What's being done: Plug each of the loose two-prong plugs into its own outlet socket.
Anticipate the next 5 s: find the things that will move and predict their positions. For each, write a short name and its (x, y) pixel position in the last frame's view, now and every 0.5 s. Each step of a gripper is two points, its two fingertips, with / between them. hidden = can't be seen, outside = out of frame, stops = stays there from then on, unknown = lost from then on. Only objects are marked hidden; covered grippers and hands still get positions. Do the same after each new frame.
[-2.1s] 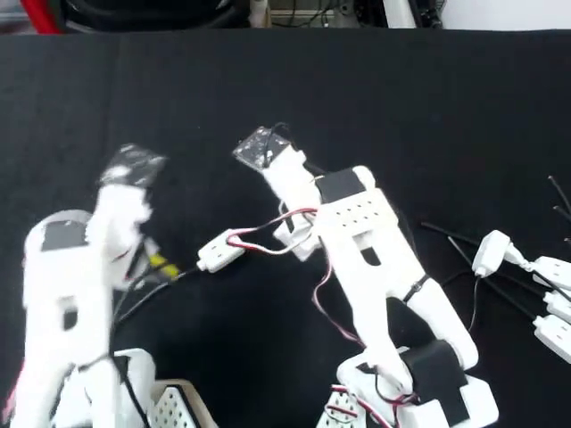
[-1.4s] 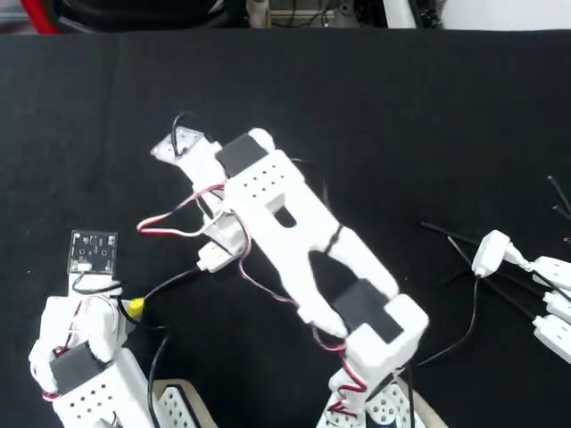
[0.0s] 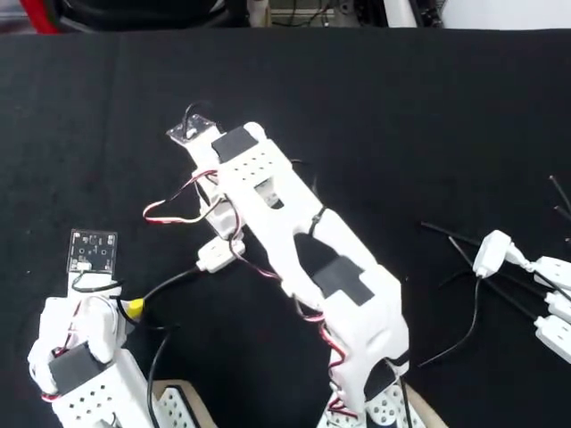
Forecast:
white outlet socket with black cord: (220, 252) (220, 252) (219, 258) (219, 262) (246, 263) (320, 244) (459, 227) (456, 224) stops
white two-prong plug with black cord: (228, 224) (228, 224) (224, 235) (224, 241) (252, 241) (335, 220) (482, 207) (472, 203) (466, 201) stops
left gripper: (96, 309)/(141, 305) (96, 309)/(141, 305) (96, 309)/(141, 305) (96, 309)/(141, 305) (96, 309)/(141, 305) (96, 309)/(141, 305) (96, 309)/(141, 305) (96, 309)/(141, 305) (98, 307)/(140, 304) (102, 305)/(131, 303) (104, 306)/(115, 306)
right gripper: (234, 234)/(223, 216) (234, 234)/(223, 216) (230, 245)/(219, 227) (230, 250)/(219, 232) (257, 250)/(247, 232) (337, 229)/(331, 211) (482, 217)/(484, 197) (476, 223)/(477, 198) (440, 251)/(447, 226) (376, 297)/(391, 284) (372, 295)/(383, 289)

